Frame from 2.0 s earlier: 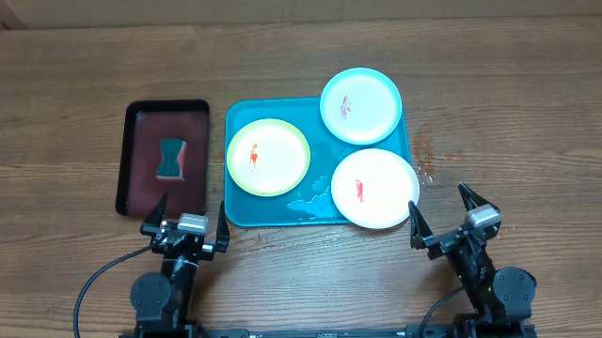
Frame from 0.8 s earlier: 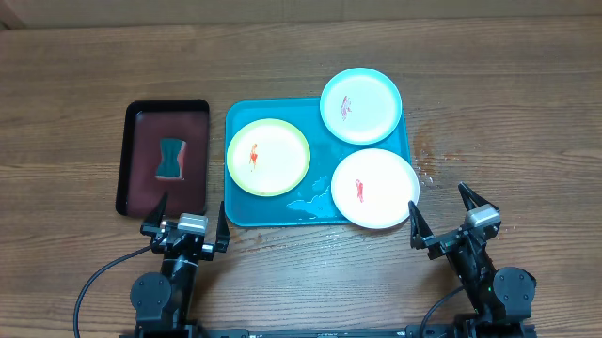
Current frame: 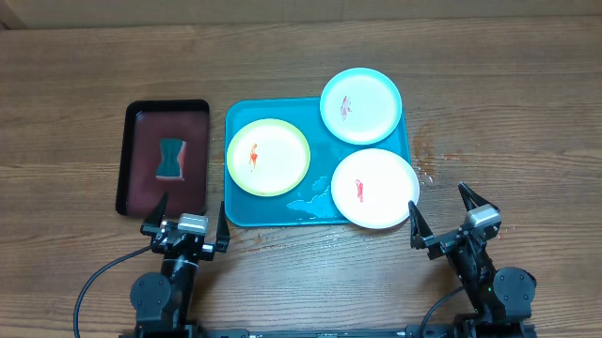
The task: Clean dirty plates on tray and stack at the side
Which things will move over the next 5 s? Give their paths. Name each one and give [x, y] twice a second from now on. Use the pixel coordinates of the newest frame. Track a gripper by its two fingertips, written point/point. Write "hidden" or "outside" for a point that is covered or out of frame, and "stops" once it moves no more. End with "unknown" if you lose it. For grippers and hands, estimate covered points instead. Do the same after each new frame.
robot's left gripper: [169, 194]/[221, 202] [177, 196]/[228, 205] [170, 205]/[225, 216] [174, 190]/[228, 201] [167, 176]/[221, 180] [178, 168]/[227, 166] [177, 150]/[225, 148] [161, 153]/[202, 146] [161, 156]/[196, 149] [159, 158]/[177, 155] [167, 167]/[177, 167]
robot's right gripper: [411, 203]/[459, 186] [409, 204]/[456, 185] [409, 209]/[455, 182] [417, 224]/[468, 189] [407, 193]/[449, 160] [375, 130]/[410, 125] [306, 122]/[343, 119] [308, 149]/[322, 149] [309, 154]/[311, 154] stops

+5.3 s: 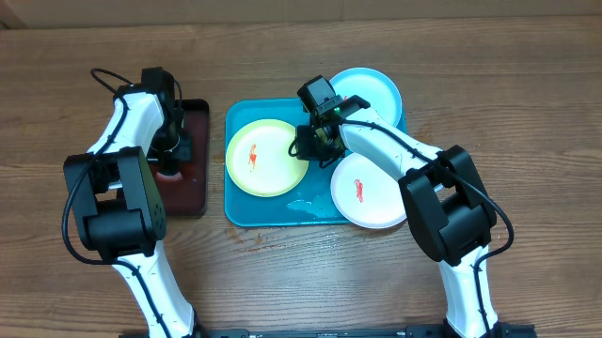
green and pink sponge: [170, 161] [180, 132] [237, 134] [247, 149] [255, 159] [267, 153] [252, 156] [273, 150] [255, 149] [267, 165] [267, 150]
robot's left gripper: [172, 166]/[172, 166] [179, 132]/[179, 132] [242, 131]/[242, 131] [246, 153]/[246, 153] [256, 161]/[256, 161] [273, 156]/[273, 156] [250, 154]/[250, 154] [274, 153]/[274, 153] [253, 148]/[253, 148] [269, 169]/[269, 169] [268, 150]/[268, 150]
robot's right gripper: [309, 154]/[309, 154] [309, 155]/[309, 155] [309, 157]/[310, 157] [310, 157]/[310, 157] [310, 158]/[310, 158] [312, 156]/[312, 156] [312, 154]/[312, 154] [312, 154]/[312, 154] [312, 154]/[312, 154] [310, 161]/[310, 161] [306, 167]/[306, 167]

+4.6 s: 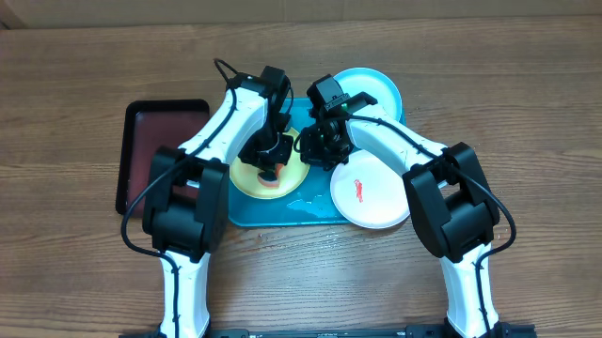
green and pink sponge: [272, 169] [265, 146] [273, 151] [264, 148] [272, 169] [251, 156] [271, 148] [250, 154] [264, 164] [269, 146] [230, 143]
robot's left gripper: [273, 170]/[273, 170] [259, 146]/[260, 146] [266, 166]/[266, 166] [260, 149]/[260, 149] [272, 168]/[272, 168] [248, 151]/[248, 151] [272, 156]/[273, 156] [246, 152]/[247, 152] [261, 175]/[261, 175] [261, 145]/[261, 145] [224, 138]/[224, 138]

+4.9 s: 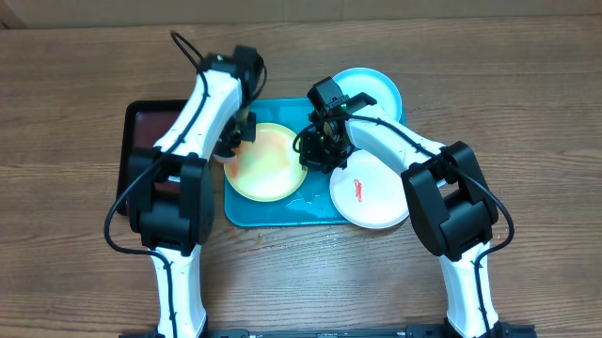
yellow plate: [266, 162] [285, 152] [303, 142] [320, 132] [332, 123] [312, 120] [300, 145] [287, 170] [371, 142] [439, 121] [449, 127]
green and pink sponge: [229, 146] [230, 134] [231, 123] [231, 114] stops
robot's left gripper: [225, 145]/[225, 145] [243, 116]/[243, 116] [235, 114]/[235, 114] stops
robot's right gripper: [308, 169]/[309, 169] [327, 161]/[327, 161] [351, 156]/[351, 156] [360, 155]/[360, 155] [368, 148]/[369, 148] [354, 146]/[354, 146] [361, 148]/[361, 148] [330, 164]/[330, 164] [393, 135]/[393, 135] [477, 157]/[477, 157] [480, 154]/[494, 172]

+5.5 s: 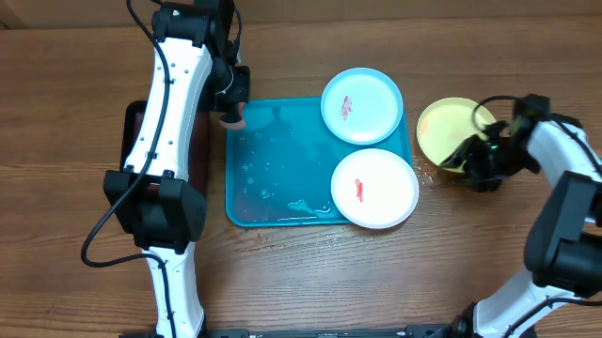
white plate: [375, 189] [374, 189] [373, 186] [337, 177] [297, 169] [286, 168] [285, 169] [285, 169] [285, 172] stops
green and pink sponge: [233, 110] [233, 110] [234, 109] [234, 109] [237, 113] [249, 129] [266, 149] [271, 167] [268, 180] [269, 172] [274, 164]
robot's left gripper: [235, 110]/[235, 110] [235, 110]/[235, 110] [235, 109]/[236, 109] [235, 109]/[236, 109] [236, 110]/[236, 110] [259, 143]/[260, 143] [269, 153]/[269, 153] [272, 175]/[272, 175] [271, 181]/[271, 181] [272, 174]/[272, 174] [272, 164]/[272, 164]
robot's right gripper: [440, 168]/[453, 180] [411, 190]/[416, 192] [415, 198]/[416, 198] [378, 185]/[379, 185] [329, 174]/[330, 174] [325, 181]/[329, 182] [324, 181]/[330, 182] [324, 183]/[329, 185] [322, 190]/[327, 191] [315, 201]/[320, 202] [321, 176]/[326, 177]

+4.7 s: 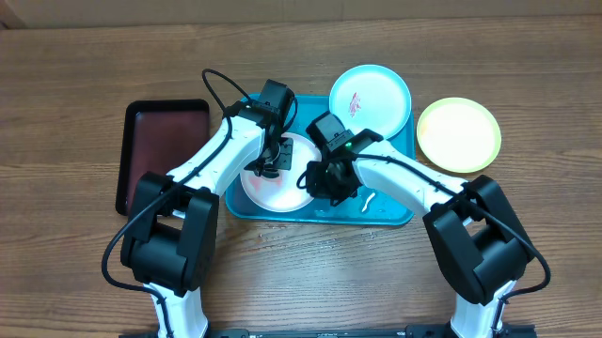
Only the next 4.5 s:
green and pink sponge: [270, 164] [277, 164] [285, 163] [286, 158] [284, 151] [281, 144] [277, 152] [273, 161] [278, 176] [281, 175]
robot's left gripper: [272, 165]/[272, 165] [271, 166]/[271, 166] [295, 168]/[295, 168] [260, 151]/[260, 151] [279, 158]/[280, 158] [275, 143]/[275, 143] [273, 176]/[273, 176] [279, 161]/[279, 161] [263, 183]/[264, 183] [291, 172]/[292, 172]
robot's right gripper: [315, 192]/[321, 192] [323, 178]/[323, 178] [322, 178]/[322, 178] [323, 179]/[323, 179] [322, 180]/[322, 180] [322, 181]/[322, 181] [322, 182]/[322, 182] [322, 183]/[322, 183] [321, 183]/[321, 183] [317, 185]/[317, 185]

